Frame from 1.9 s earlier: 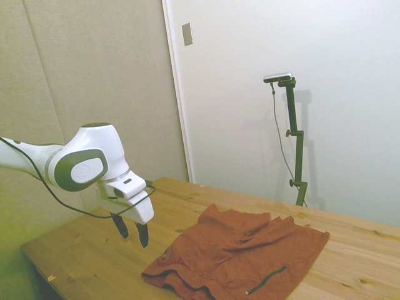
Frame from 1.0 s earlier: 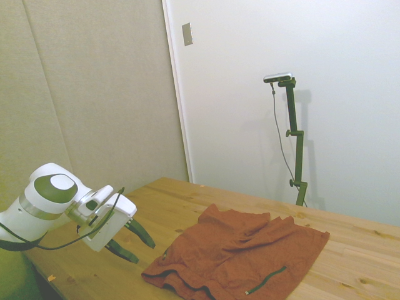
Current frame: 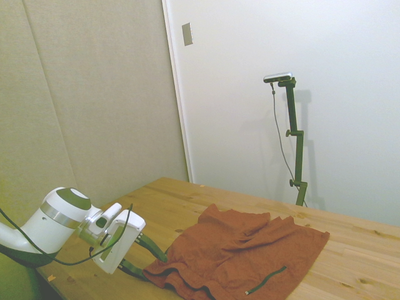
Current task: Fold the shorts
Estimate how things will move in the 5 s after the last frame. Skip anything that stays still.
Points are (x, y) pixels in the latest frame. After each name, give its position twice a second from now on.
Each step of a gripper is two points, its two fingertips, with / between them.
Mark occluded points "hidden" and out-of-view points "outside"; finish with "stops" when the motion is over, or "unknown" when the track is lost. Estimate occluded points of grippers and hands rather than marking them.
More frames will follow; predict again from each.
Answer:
rust-orange shorts: (239, 258) (239, 258) (239, 258) (239, 258) (243, 257) (250, 256) (253, 260) (254, 263) stops
gripper: (164, 260)/(150, 277) (161, 261)/(150, 276) (157, 264)/(151, 272) (154, 266)/(154, 267) (167, 231)/(167, 231) (195, 214)/(195, 214) (213, 239)/(213, 239) (235, 294)/(235, 294) outside outside/(243, 293) (225, 236)/(204, 240)

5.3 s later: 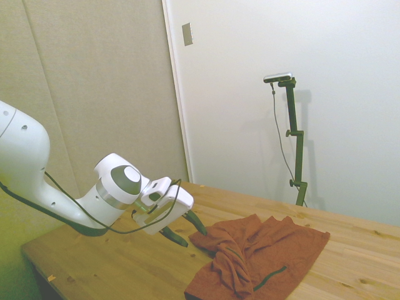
rust-orange shorts: (255, 263) (255, 263) (255, 262) (255, 262) (255, 262) (255, 262) (255, 262) (256, 262) (257, 262) (260, 262) (266, 262)
gripper: (202, 234)/(185, 244) (195, 231)/(179, 245) (210, 226)/(194, 241) (211, 221)/(195, 235) (211, 220)/(196, 235) (209, 224)/(197, 236) (207, 230)/(202, 235) (206, 234)/(205, 234) (223, 213)/(223, 213) (258, 202)/(258, 202) (290, 199)/(290, 199)

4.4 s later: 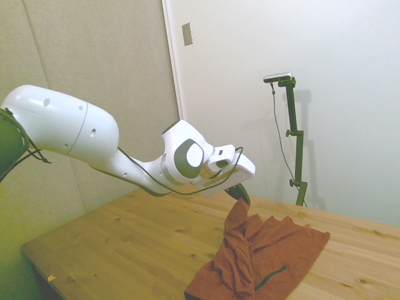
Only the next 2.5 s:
rust-orange shorts: (259, 262) (265, 262) (271, 263) (275, 263) stops
gripper: (252, 202)/(252, 202) (283, 199)/(283, 199) (317, 208)/(317, 208) (340, 218)/(340, 218) (341, 219)/(331, 219) (254, 223)/(236, 217)

